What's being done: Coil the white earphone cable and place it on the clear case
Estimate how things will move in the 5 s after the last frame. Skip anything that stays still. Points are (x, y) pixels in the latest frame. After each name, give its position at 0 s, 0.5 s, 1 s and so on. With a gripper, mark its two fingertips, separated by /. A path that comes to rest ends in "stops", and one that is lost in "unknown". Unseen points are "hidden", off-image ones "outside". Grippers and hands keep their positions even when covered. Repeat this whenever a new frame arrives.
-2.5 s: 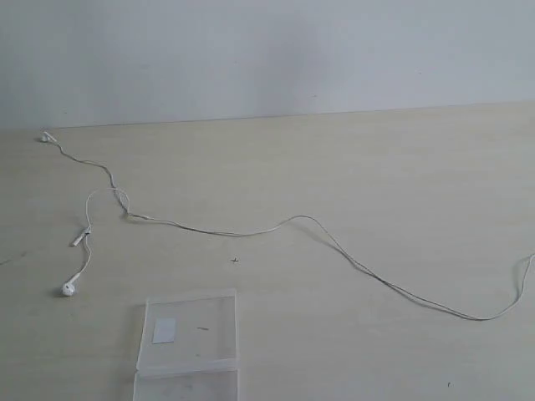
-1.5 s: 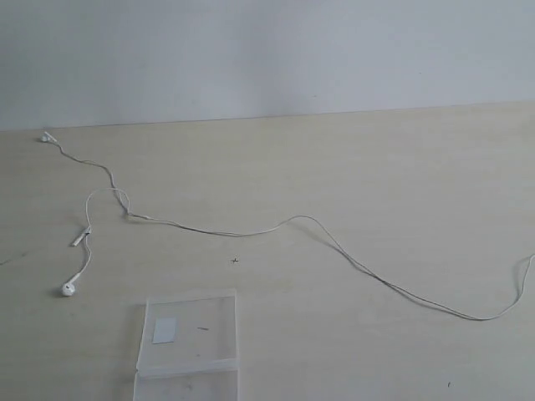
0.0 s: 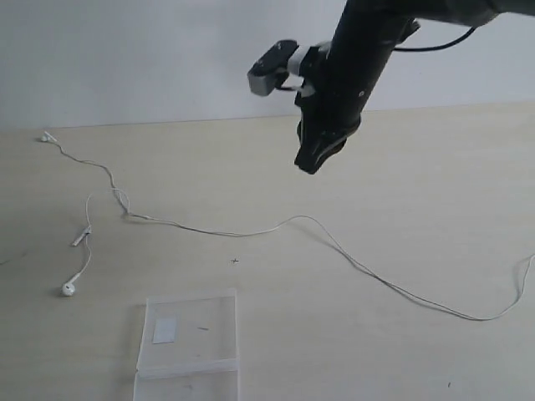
white earphone cable: (251, 233) (251, 233) (251, 233) (252, 232) (250, 215) (258, 151) (318, 139) (293, 146) (305, 133) (321, 130) (311, 123)
robot's right gripper: (306, 174)/(306, 174) (286, 220)/(301, 199) (291, 240)/(308, 218) (305, 240)/(309, 236) (304, 214)/(305, 213) outside outside outside stops

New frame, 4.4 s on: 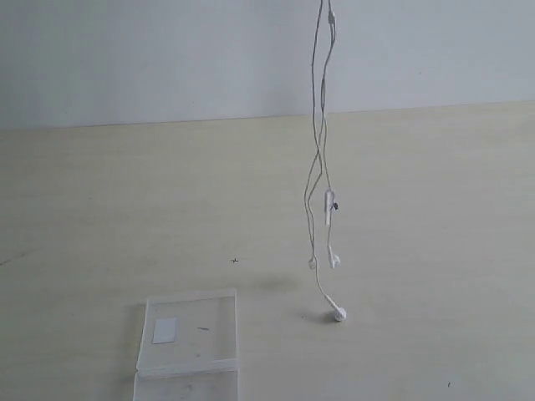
white earphone cable: (323, 132) (313, 121) (302, 133) (291, 144) (294, 142) (300, 137) (289, 136) (285, 138) (282, 131) (267, 113) (252, 95)
robot's left gripper: outside outside outside (119, 72)/(119, 72) (204, 129)/(211, 134) (239, 128)/(271, 148) (249, 103)/(285, 118) (291, 121)/(314, 131) (301, 125)/(302, 125) (213, 20)/(214, 20) outside

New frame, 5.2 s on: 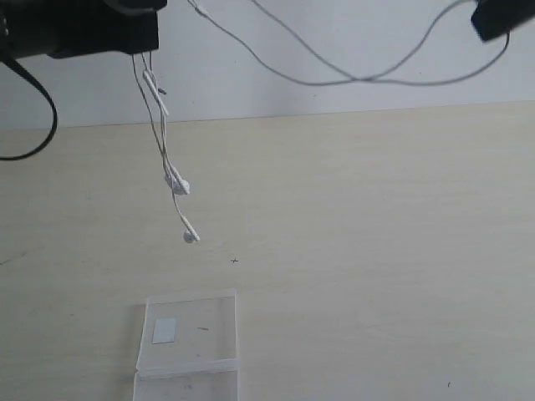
white earphone cable: (247, 88) (213, 125) (134, 129) (119, 130) (111, 118) (106, 109) (107, 105) (87, 91) (92, 89) (91, 88) (101, 88)
robot's right gripper: (479, 33)/(480, 33) (381, 180)/(382, 180) (289, 192)/(328, 176) (204, 135)/(242, 109) (143, 127)/(207, 99) (105, 154)/(180, 119) (47, 145)/(123, 109) (41, 158)/(116, 119) (32, 145)/(109, 108) (17, 139)/(76, 105) (46, 130)/(73, 114)

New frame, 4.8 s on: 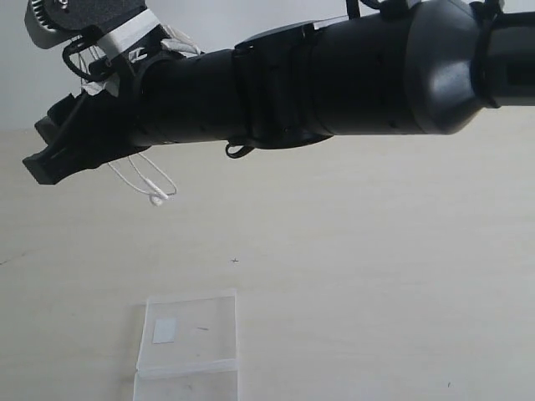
white earphone cable: (102, 88) (100, 88) (105, 85) (115, 58) (144, 43) (167, 54) (207, 72) (240, 125) (256, 228) (267, 319) (248, 331)
robot's left gripper: outside outside outside outside (30, 32)/(31, 32) (24, 34)/(49, 22) (31, 49)/(72, 26) outside/(7, 171) outside outside (2, 256)/(2, 256)
robot's right gripper: (29, 137)/(72, 112) (50, 129)/(74, 115) (84, 117)/(86, 116) (111, 72)/(113, 72) (167, 46)/(168, 45) (182, 56)/(184, 55) (291, 69)/(292, 67) (274, 45)/(275, 44) (208, 164)/(210, 164) (291, 318)/(293, 317) (264, 357)/(266, 356)

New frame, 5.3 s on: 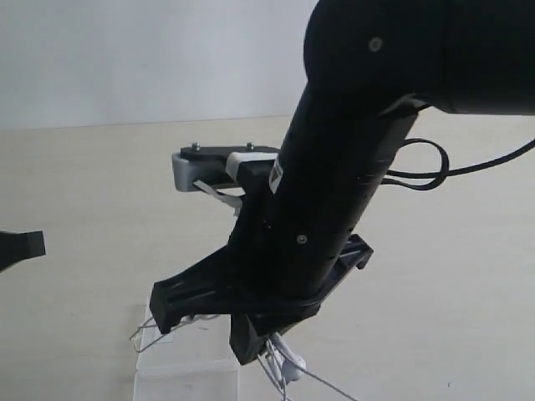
white earphone cable: (237, 338) (226, 363) (203, 378) (182, 387) (170, 374) (175, 372) (180, 370) (185, 368) (185, 362) (192, 359) (194, 357)
robot's left gripper: outside outside outside outside outside/(1, 287) (1, 287)/(2, 287) (1, 287)/(2, 286) (1, 287)/(2, 286) (1, 287)/(2, 286) (1, 287)/(1, 287) outside
robot's right gripper: (233, 365)/(235, 364) outside outside outside (145, 378)/(147, 378) (172, 352)/(174, 352) (159, 357)/(198, 350) (167, 389)/(213, 379) (148, 365)/(209, 349) (170, 344)/(229, 322) (248, 253)/(250, 252)

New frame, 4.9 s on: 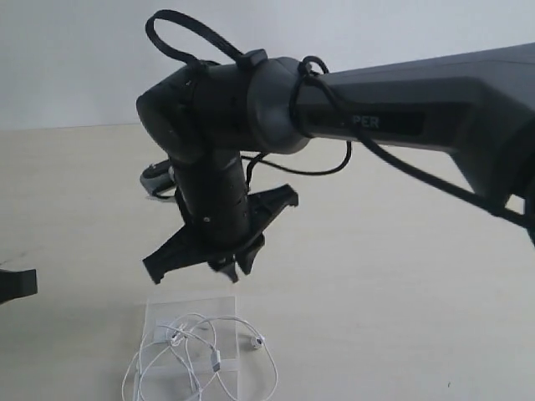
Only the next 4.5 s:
robot's right gripper: (228, 291)/(241, 284) (292, 152)/(293, 152) (291, 153)/(291, 153) outside outside outside outside outside outside outside

